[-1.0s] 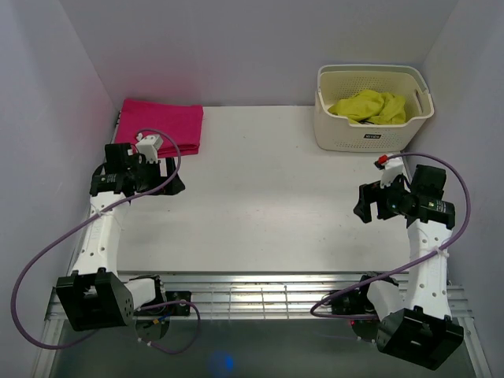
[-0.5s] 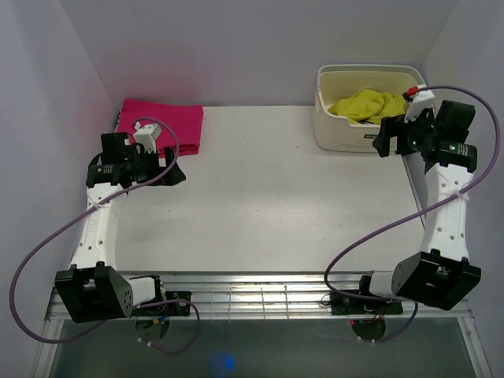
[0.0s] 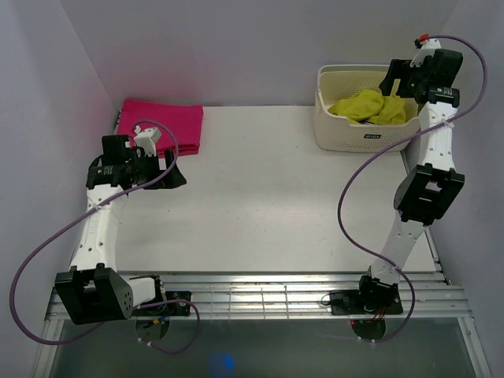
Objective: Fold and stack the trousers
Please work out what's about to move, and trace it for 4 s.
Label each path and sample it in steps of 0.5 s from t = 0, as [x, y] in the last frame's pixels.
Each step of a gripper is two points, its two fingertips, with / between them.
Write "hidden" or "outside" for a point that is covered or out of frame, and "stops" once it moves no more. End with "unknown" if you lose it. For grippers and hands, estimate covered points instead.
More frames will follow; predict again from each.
yellow-green trousers: [368, 109] [368, 109] [368, 109] [366, 108] [379, 77] [385, 88] [374, 128] [345, 159] [316, 189]
robot's left gripper: [163, 181]/[185, 181] [163, 187]/[185, 186] [162, 190]/[185, 189] [162, 190]/[184, 189] [160, 191]/[183, 191] [162, 191]/[184, 190] [158, 185]/[182, 186] [165, 181]/[186, 187] [214, 187]/[228, 201]
robot's right gripper: [380, 86]/[404, 86] [374, 98]/[397, 99] [368, 108]/[388, 109] [374, 104]/[375, 104] [400, 30]/[401, 30] outside [353, 86]/[353, 86] [290, 161]/[309, 157] [330, 164]/[351, 159]

